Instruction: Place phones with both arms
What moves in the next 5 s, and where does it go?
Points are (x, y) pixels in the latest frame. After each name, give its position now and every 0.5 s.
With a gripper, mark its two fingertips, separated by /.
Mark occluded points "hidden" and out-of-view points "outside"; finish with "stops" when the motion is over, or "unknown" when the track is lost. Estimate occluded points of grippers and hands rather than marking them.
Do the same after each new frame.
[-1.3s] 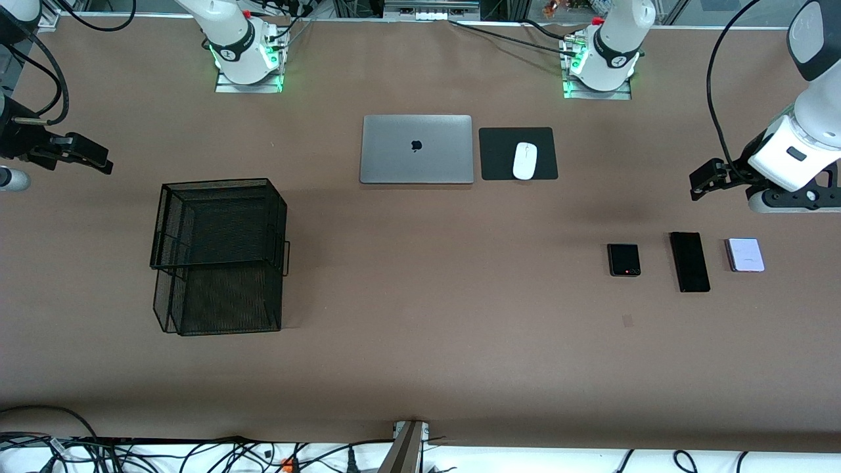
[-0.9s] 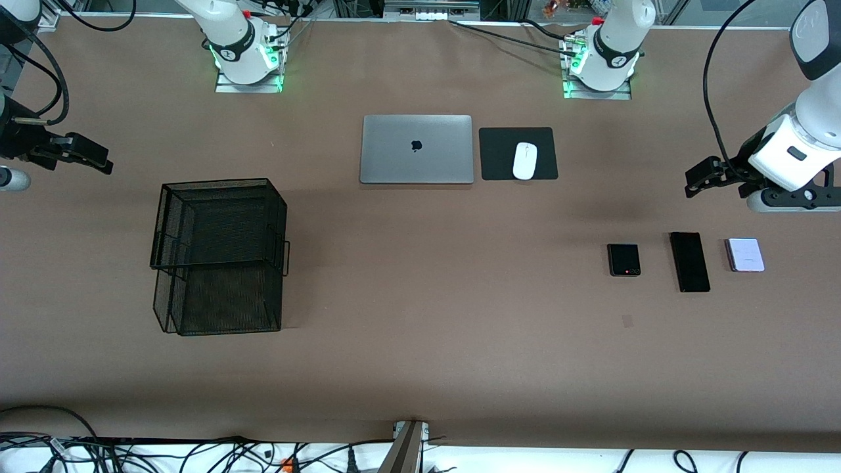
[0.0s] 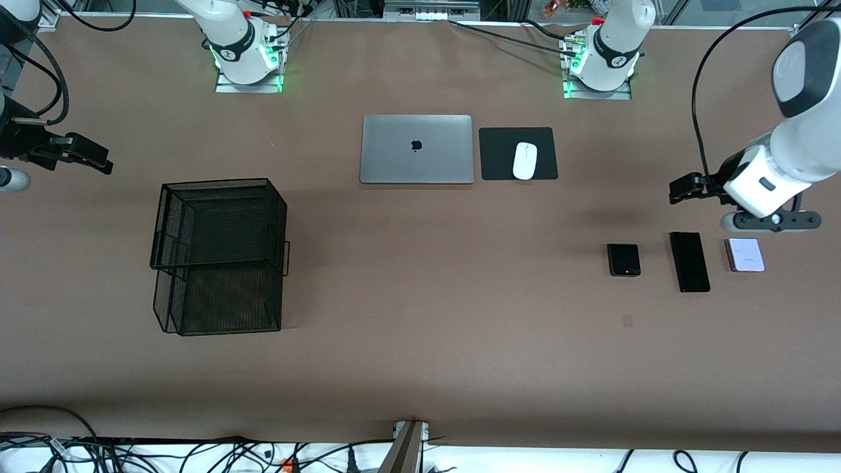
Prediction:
small square black folded phone: (624, 260) (624, 260) (624, 260) (624, 260) (609, 255) (595, 250) (526, 246) (432, 244) (414, 245) stops
robot's left gripper: (672, 199)/(718, 199) (648, 234)/(690, 235) (616, 263)/(652, 265) (606, 269)/(639, 270) (612, 270)/(639, 269) (592, 263)/(621, 265) (497, 248)/(528, 253) (402, 246)/(429, 248) (400, 255)/(433, 256) (502, 261)/(542, 260) (622, 271)/(664, 267)
robot's right gripper: (57, 166)/(108, 170) (57, 166)/(108, 170) (57, 166)/(108, 170) (57, 166)/(108, 170) (57, 166)/(108, 170) (57, 166)/(108, 170) (57, 166)/(108, 170) (57, 166)/(108, 170) (57, 166)/(108, 170) (88, 177)/(139, 177) (216, 198)/(262, 200)

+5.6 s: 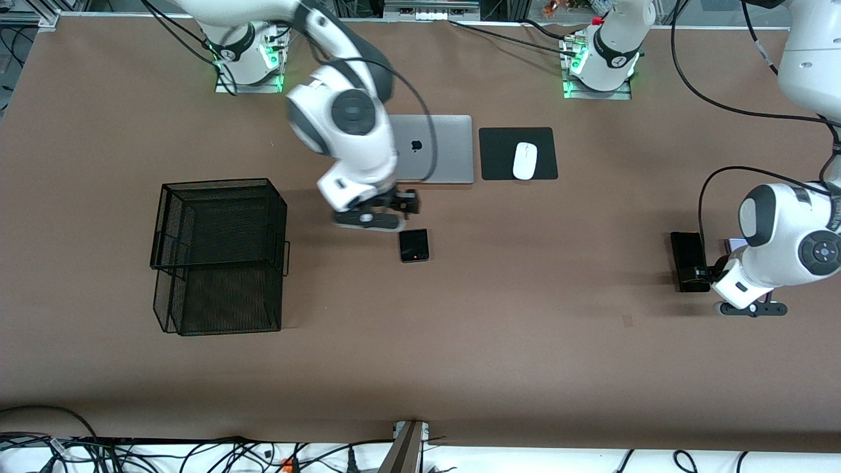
small square black folded phone: (414, 246) (414, 246) (414, 246) (410, 252) (360, 249) (227, 241) (174, 240) (186, 235) stops
long black smartphone: (690, 261) (690, 261) (689, 261) (685, 253) (613, 236) (495, 222) (424, 224) (413, 226) stops
robot's left gripper: (684, 279)/(722, 278) (673, 271)/(707, 271) (674, 270)/(702, 271) (669, 264)/(700, 267) (597, 247)/(629, 252) (475, 229)/(505, 234) (406, 234)/(433, 236) (397, 237)/(430, 238) (494, 238)/(533, 234) (650, 258)/(695, 255) (730, 265)/(769, 268)
robot's right gripper: (363, 213)/(402, 217) (392, 227)/(427, 228) (397, 238)/(430, 237) (396, 243)/(424, 243) (352, 235)/(386, 236) (203, 237)/(241, 234) (153, 231)/(186, 228) (164, 230)/(200, 228) (136, 231)/(178, 230) (246, 216)/(288, 218) (370, 215)/(407, 222)

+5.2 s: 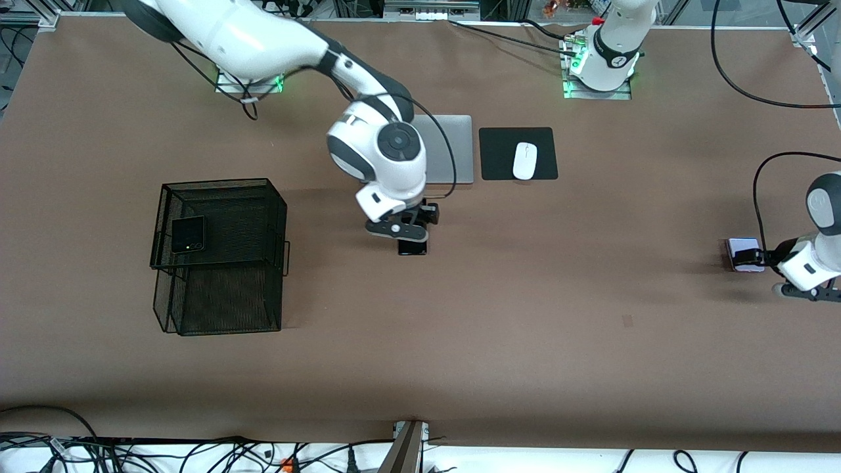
long black smartphone: (413, 226) (413, 226) (412, 227) (389, 229) (328, 227) (228, 229) (211, 225) (230, 223) stops
lilac folded phone: (745, 255) (745, 255) (747, 255) (719, 252) (619, 243) (499, 238) hidden hidden (405, 234) stops
robot's left gripper: (736, 262)/(773, 266) (729, 256)/(762, 261) (725, 258)/(754, 263) (721, 256)/(755, 263) (617, 252)/(651, 259) (484, 239)/(515, 249) (402, 240)/(431, 245) (392, 239)/(426, 243) (465, 250)/(504, 249) (594, 253)/(641, 257) (717, 195)/(773, 199)
robot's right gripper: (387, 220)/(422, 226) (394, 227)/(427, 231) (397, 226)/(427, 230) (395, 231)/(422, 235) (337, 222)/(372, 225) (196, 239)/(233, 237) (197, 231)/(229, 229) (211, 223)/(245, 220) (188, 230)/(229, 229) (257, 221)/(299, 227) (370, 227)/(408, 236)

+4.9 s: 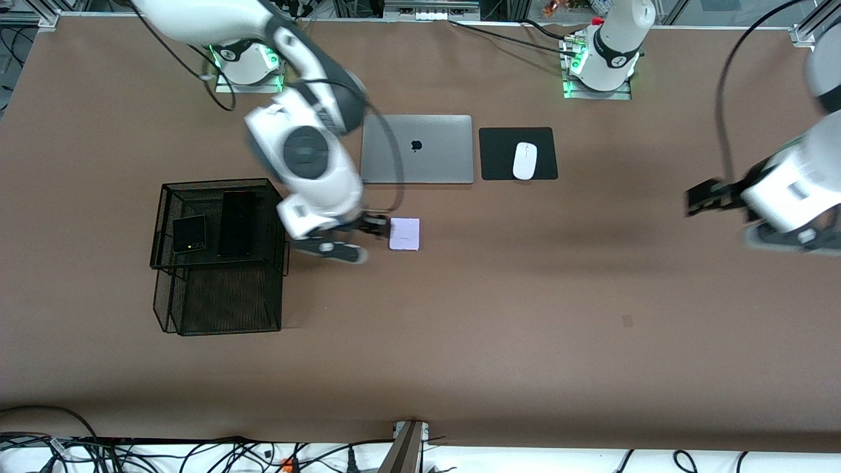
lilac folded phone: (405, 234) (405, 234) (405, 234) (404, 234) (392, 238) (319, 258) (227, 283) (212, 294) (220, 298) stops
robot's left gripper: (693, 209)/(748, 213) (733, 200)/(790, 207) (724, 203)/(779, 210) (727, 203)/(781, 210) (728, 204)/(783, 210) (730, 204)/(785, 210) (730, 204)/(785, 210) (731, 204)/(786, 210) (731, 204)/(786, 210) (731, 204)/(786, 210) (733, 197)/(790, 203)
robot's right gripper: (341, 227)/(381, 236) (392, 233)/(427, 239) (386, 238)/(419, 245) (388, 241)/(419, 246) (382, 236)/(414, 243) (276, 259)/(314, 262) (179, 296)/(217, 293) (198, 305)/(230, 304) (194, 311)/(232, 311) (141, 266)/(186, 266) (63, 182)/(113, 190)

